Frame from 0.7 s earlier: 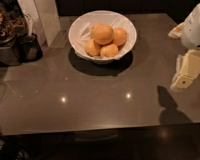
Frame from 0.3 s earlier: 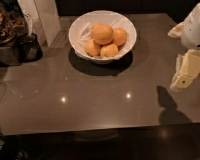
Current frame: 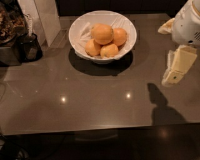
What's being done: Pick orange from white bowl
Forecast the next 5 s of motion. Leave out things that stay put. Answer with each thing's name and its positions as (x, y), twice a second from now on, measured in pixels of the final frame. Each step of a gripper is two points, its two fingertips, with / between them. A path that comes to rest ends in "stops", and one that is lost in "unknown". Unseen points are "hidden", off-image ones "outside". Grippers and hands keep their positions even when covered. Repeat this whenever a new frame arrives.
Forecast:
robot gripper: (164, 84)/(158, 31) (140, 73)/(132, 25) (131, 68)/(122, 22) (129, 62)/(120, 17) (125, 47)/(118, 6) (120, 39)/(115, 1) (116, 47)/(113, 10) (111, 52)/(110, 16) (105, 49)/(105, 15) (104, 47)/(104, 18) (102, 44)/(102, 23)

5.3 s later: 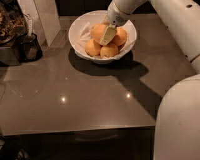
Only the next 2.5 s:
large orange: (103, 34) (103, 34) (105, 32) (110, 33) (119, 42) (125, 47)
robot gripper: (102, 44)/(102, 23) (102, 44)/(102, 23) (104, 42)/(104, 21) (110, 44)/(108, 22) (119, 54)/(117, 28) (125, 60)/(122, 32)

